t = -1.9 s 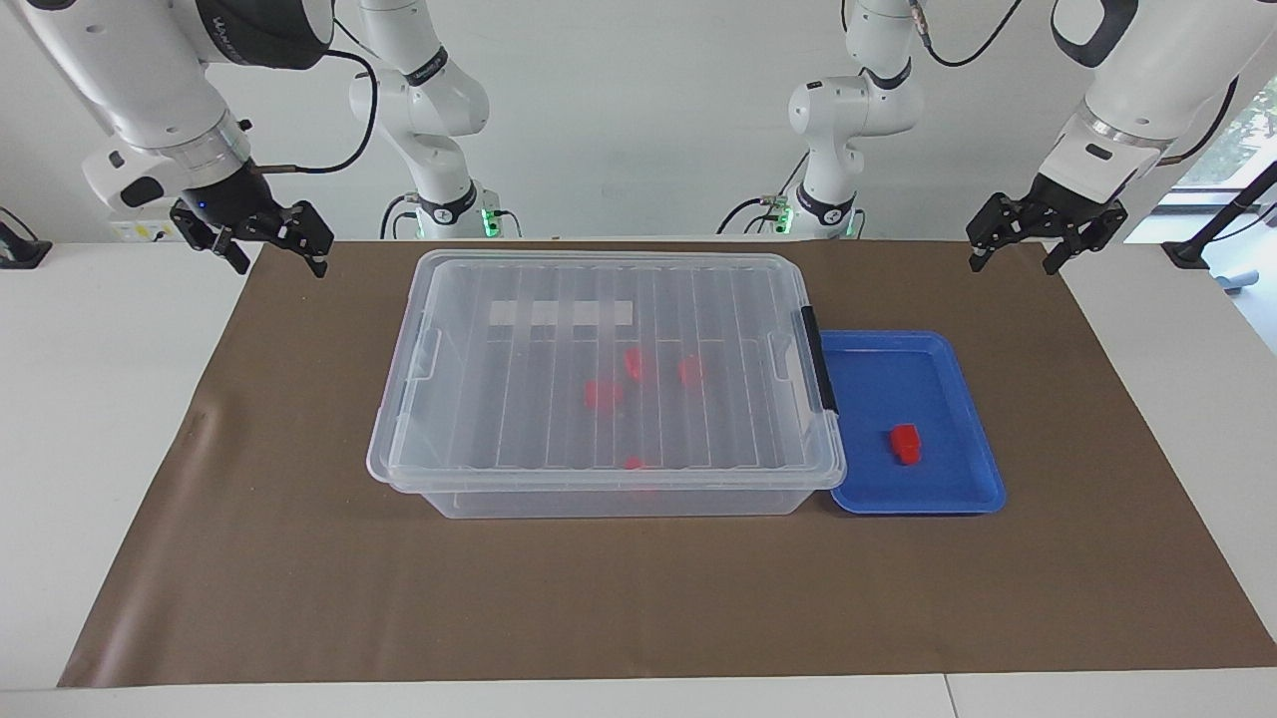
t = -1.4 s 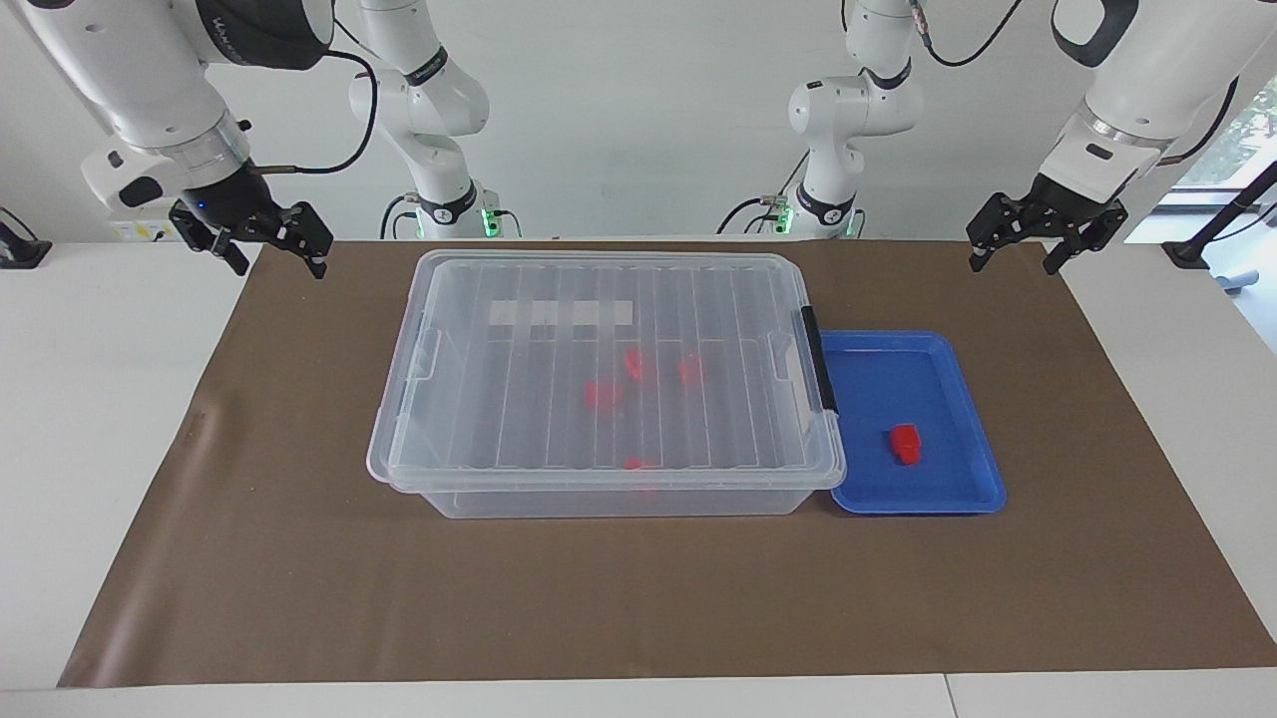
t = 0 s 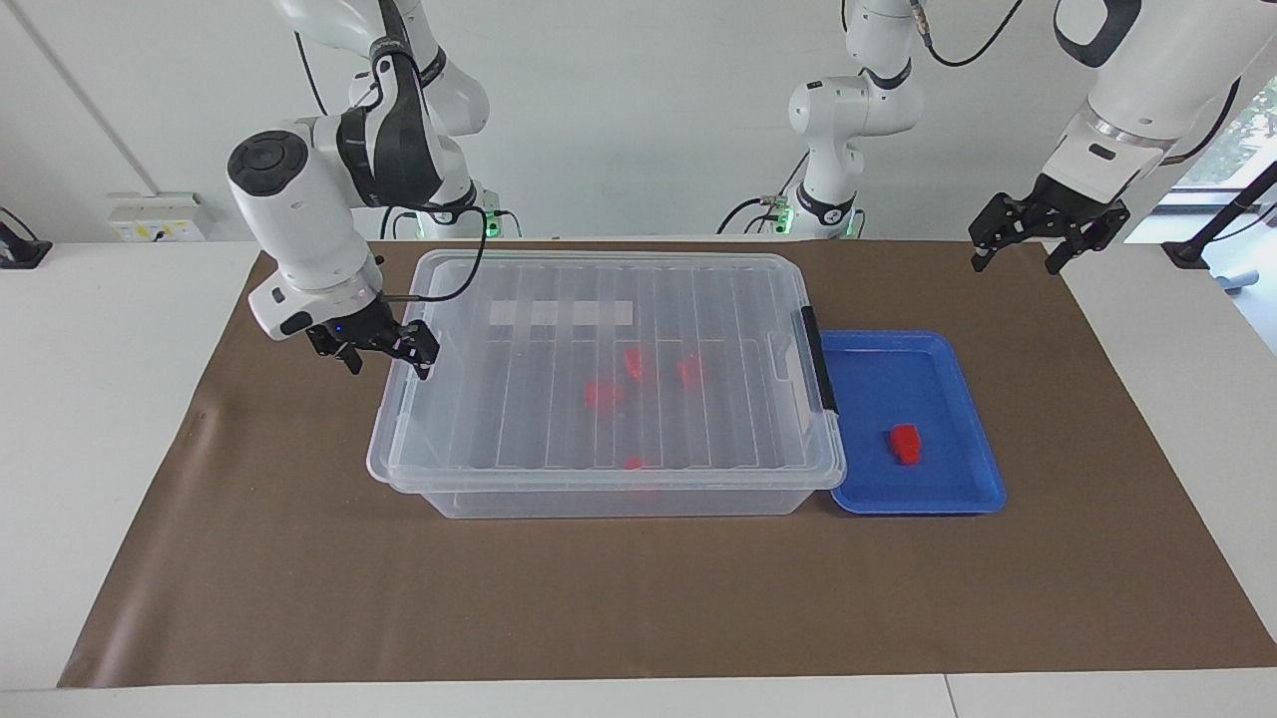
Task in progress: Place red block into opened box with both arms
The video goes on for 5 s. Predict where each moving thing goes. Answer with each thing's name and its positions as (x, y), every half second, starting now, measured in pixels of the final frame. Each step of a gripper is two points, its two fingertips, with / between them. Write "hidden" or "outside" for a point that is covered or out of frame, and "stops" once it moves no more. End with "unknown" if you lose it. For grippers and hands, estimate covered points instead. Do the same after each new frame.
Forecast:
clear plastic lid: (607, 369) (606, 369) (588, 369) (561, 368) (535, 367) (513, 367) (493, 367) (476, 367) (465, 367) stops
red block: (906, 443) (906, 443) (906, 443) (906, 443) (906, 443) (909, 444) (926, 426) (925, 378) (847, 350) (769, 387) (743, 418)
robot's left gripper: (984, 265)/(1053, 266) (959, 297)/(1026, 299) (902, 360)/(962, 364) (882, 419)/(938, 422) (875, 435)/(928, 437) (890, 444)/(924, 442) (913, 434)/(933, 433) (939, 367)/(961, 366) (836, 342)/(859, 342) (747, 385)/(769, 385) (731, 424)/(751, 424)
robot's right gripper: (360, 369)/(422, 375) (350, 368)/(411, 374) (332, 368)/(394, 373) (297, 369)/(360, 371) (272, 370)/(336, 369) (256, 369)/(321, 367) (228, 366)/(293, 362) (214, 364)/(280, 359) (204, 365)/(270, 359) (204, 349)/(274, 343) (267, 293)/(338, 293)

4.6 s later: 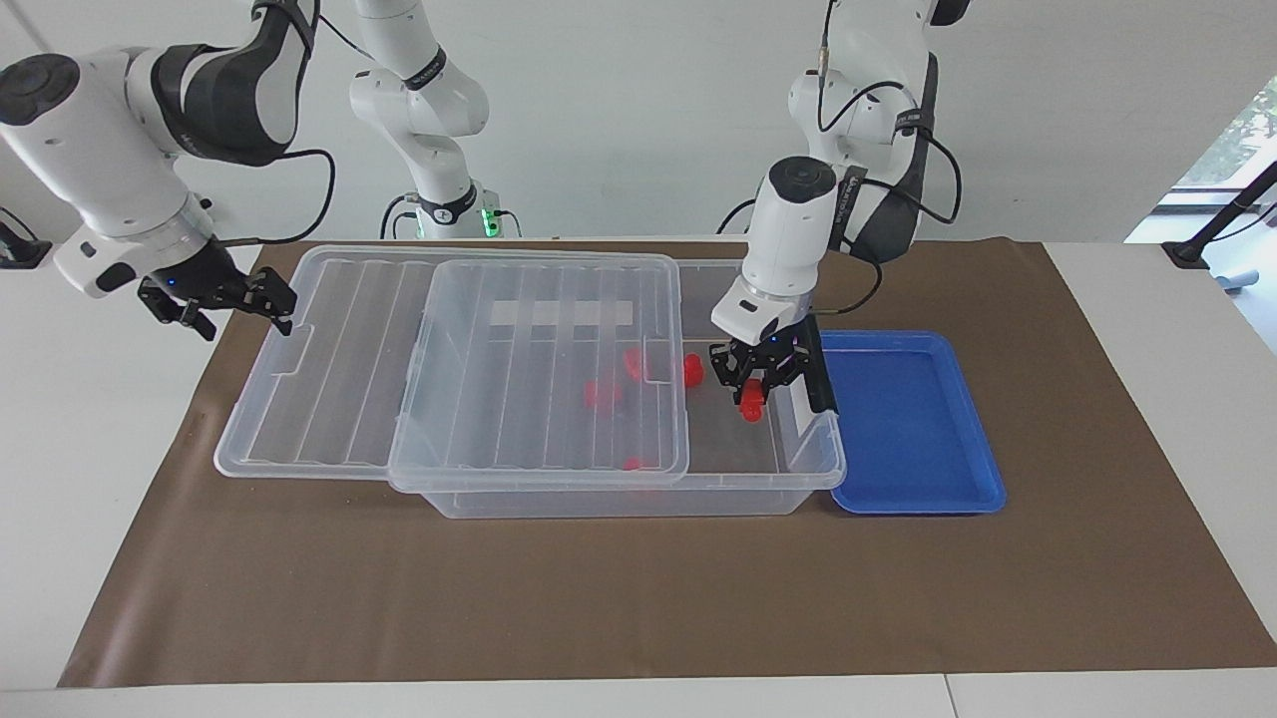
clear plastic lid: (465, 367) (465, 367) (465, 367) (465, 367) (465, 367) (465, 367) (465, 367) (465, 367) (471, 367) (492, 369) (532, 369)
red block: (752, 401) (739, 424) (732, 436) stops
robot's left gripper: (741, 400)/(762, 400) (726, 430)/(746, 430) (722, 437)/(741, 437) (712, 425)/(766, 425) (731, 381)/(789, 380) (786, 342)/(848, 338) (881, 335)/(945, 333) (949, 310)/(1017, 311) stops
robot's right gripper: (214, 334)/(285, 330) (275, 282)/(346, 282) (274, 289)/(346, 290) (268, 291)/(340, 293) (243, 281)/(314, 283) (246, 283)/(317, 285) (206, 304)/(240, 301) (227, 349)/(227, 349) (247, 359)/(248, 359) (279, 365)/(279, 365) (317, 368)/(317, 369)

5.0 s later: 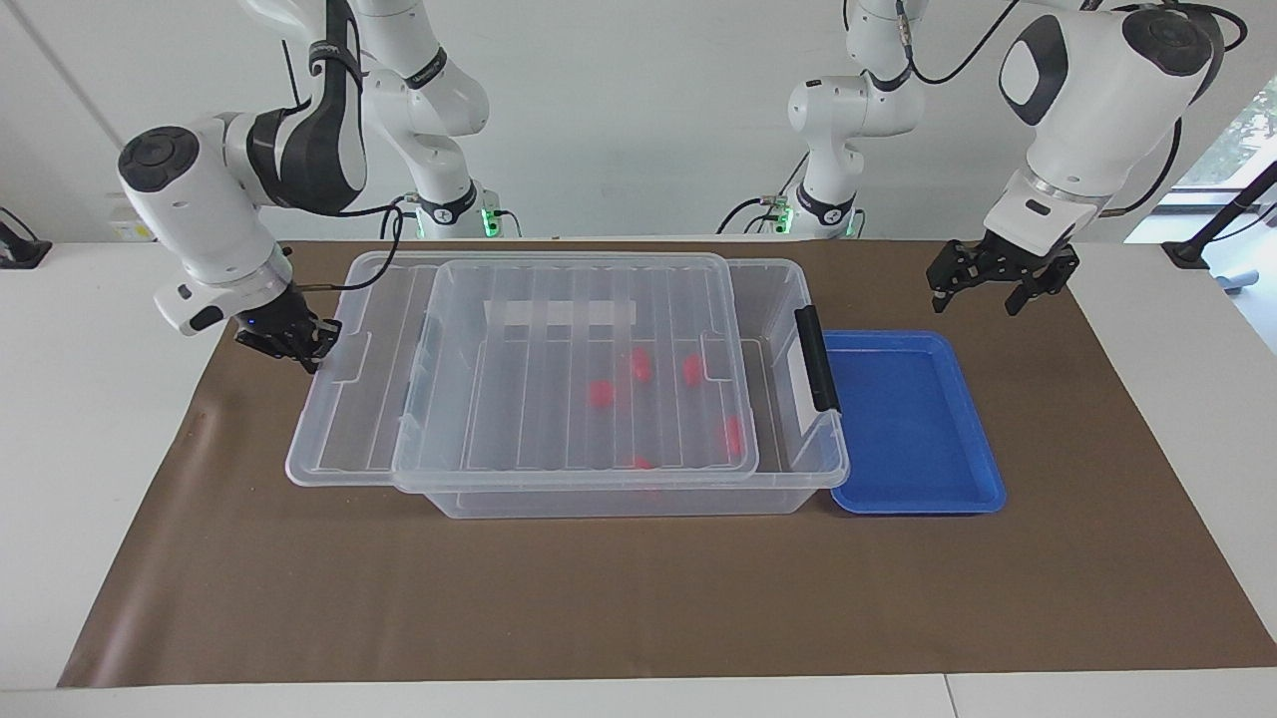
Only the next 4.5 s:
clear plastic lid: (531, 369) (556, 370) (582, 371) (593, 371) (602, 369) stops
robot's left gripper: (945, 307)/(1013, 308) (945, 307)/(1013, 308) (949, 299)/(1018, 301) (953, 287)/(1022, 289) stops
robot's right gripper: (315, 368)/(316, 369) (342, 369)/(343, 369) (365, 369)/(366, 369) (374, 368)/(374, 368) (385, 367)/(386, 367) (362, 346)/(363, 346) (303, 284)/(326, 287) (250, 271)/(319, 277) stops

